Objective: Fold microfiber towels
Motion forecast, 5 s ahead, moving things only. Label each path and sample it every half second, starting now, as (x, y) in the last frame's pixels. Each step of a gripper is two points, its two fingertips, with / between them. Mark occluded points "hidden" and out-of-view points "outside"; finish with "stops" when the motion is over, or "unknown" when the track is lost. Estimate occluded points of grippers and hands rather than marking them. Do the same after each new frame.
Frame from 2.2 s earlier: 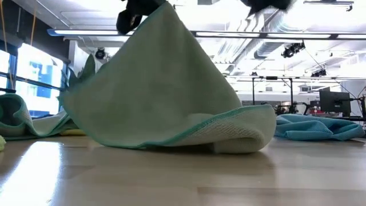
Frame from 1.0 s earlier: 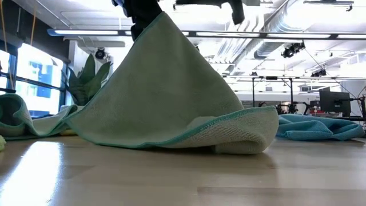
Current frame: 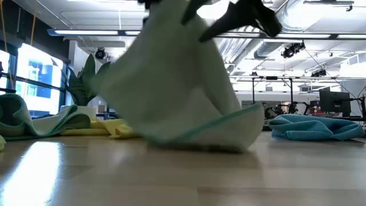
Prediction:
light green microfiber towel: (176, 83) (170, 53) (166, 64) (196, 103) (192, 103) (185, 99) (177, 94) (174, 90) (176, 86) (178, 82) (180, 83)
robot's left gripper: outside outside outside (215, 44)/(215, 44) (200, 48)/(200, 48) (169, 35)/(169, 35) (158, 42)/(158, 42) (142, 16)/(142, 16) outside (153, 1)/(153, 1) outside
robot's right gripper: (184, 25)/(200, 40) (215, 53)/(228, 56) (221, 39)/(234, 45) (210, 7)/(222, 21) (212, 19)/(226, 31) (196, 28)/(210, 39) (160, 63)/(175, 72) (190, 92)/(203, 92) (216, 69)/(223, 68) (203, 11)/(212, 24) outside/(186, 14)

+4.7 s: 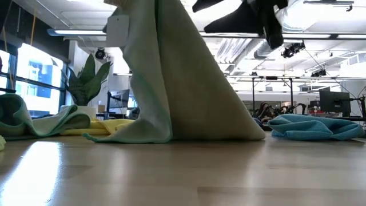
light green microfiber towel: (178, 80) (181, 84) (177, 79) (174, 86) (174, 89) (172, 89) (171, 89) (170, 89) (168, 89) (168, 89) (172, 86)
robot's right gripper: (192, 12)/(202, 30) outside/(177, 2) (188, 24)/(201, 35) (203, 24)/(214, 32) (185, 8)/(197, 27) (184, 80)/(200, 95) (171, 107)/(185, 111) (171, 116)/(185, 118) (163, 147)/(177, 144) (159, 149)/(165, 147) (183, 143)/(183, 143)

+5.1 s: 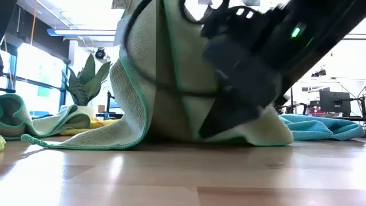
light green microfiber towel: (173, 86) (178, 85) (185, 74) (181, 66) (191, 67) (202, 67) (196, 71) (188, 74) (180, 77) (178, 77) (182, 80)
robot's left gripper: outside outside outside (119, 1)/(119, 1) outside (153, 9)/(153, 9) (151, 19)/(151, 19) (153, 13)/(153, 13) (136, 16)/(136, 16) outside outside
robot's right gripper: (200, 135)/(200, 135) (253, 44)/(253, 44) (266, 1)/(266, 1) outside outside outside (242, 12)/(242, 12) (241, 14)/(241, 14) (283, 32)/(283, 32) outside outside

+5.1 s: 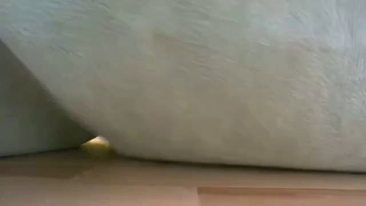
light green microfiber towel: (183, 80) (181, 101) (174, 128) (174, 138) (174, 140) (174, 141) (174, 142) (175, 143) (180, 143) (189, 143) (196, 143)
robot's left gripper: outside (48, 58)/(48, 58) (76, 91)/(76, 91) (114, 112)/(114, 112) (95, 138)/(95, 138) (98, 134)/(96, 133) (99, 93)/(97, 89) (109, 79)/(108, 74) (100, 74)/(101, 69) (102, 110)/(101, 111) (127, 145)/(126, 150)
robot's right gripper: outside (360, 56)/(360, 56) (296, 90)/(296, 90) (267, 103)/(267, 103) (266, 116)/(266, 116) (266, 115)/(266, 116) (262, 81)/(260, 86) (279, 117)/(276, 122) (323, 155)/(312, 154) (346, 143)/(333, 140) (345, 141)/(334, 139)

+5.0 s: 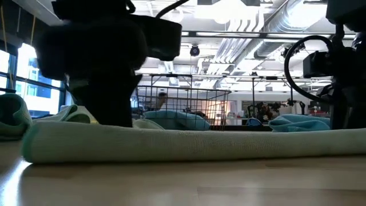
light green microfiber towel: (196, 143) (178, 146) (176, 146) (176, 146) (176, 146) (180, 149) (193, 149) (196, 149) (198, 149) (199, 148) (201, 147)
robot's left gripper: (127, 145)/(126, 150) (145, 123)/(146, 125) (100, 149)/(96, 154) (124, 102)/(125, 99) (106, 128)/(102, 130) (102, 155)/(91, 158) (135, 152)/(129, 152) (141, 151)/(137, 149) (146, 150)/(146, 147) (153, 147)/(155, 145) (154, 147)/(156, 144)
robot's right gripper: (345, 141)/(334, 139) (318, 125)/(309, 128) (320, 153)/(313, 150) (316, 136)/(309, 135) outside outside outside outside/(295, 15) (329, 40)/(351, 58) (360, 84)/outside outside

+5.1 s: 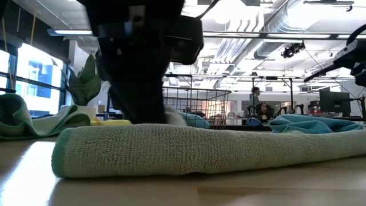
light green microfiber towel: (201, 147) (200, 148) (197, 150) (198, 152) (201, 152) (199, 151) (190, 139) (176, 135) (163, 143) (161, 146) (159, 146)
robot's left gripper: (160, 145)/(163, 142) (175, 139)/(181, 134) (143, 149)/(150, 144) (98, 156)/(102, 147) (107, 96)/(113, 67) outside outside outside outside outside outside
robot's right gripper: outside outside outside outside outside (333, 110)/(333, 110) (231, 90)/(231, 90) (151, 50)/(151, 50) (101, 91)/(101, 92) (72, 8)/(117, 75) (249, 36)/(257, 53)

